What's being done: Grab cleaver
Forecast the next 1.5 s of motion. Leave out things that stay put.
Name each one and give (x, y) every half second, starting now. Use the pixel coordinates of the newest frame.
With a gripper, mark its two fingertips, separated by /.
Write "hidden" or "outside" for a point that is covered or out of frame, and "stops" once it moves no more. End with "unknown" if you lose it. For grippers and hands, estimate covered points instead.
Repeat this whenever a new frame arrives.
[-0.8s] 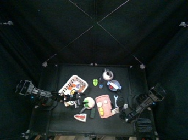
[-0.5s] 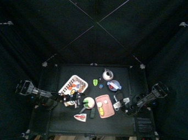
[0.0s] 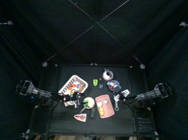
robot's right gripper: (115, 94)/(120, 90) (116, 92)/(121, 89) (116, 92)/(121, 89) (118, 91)/(120, 90)

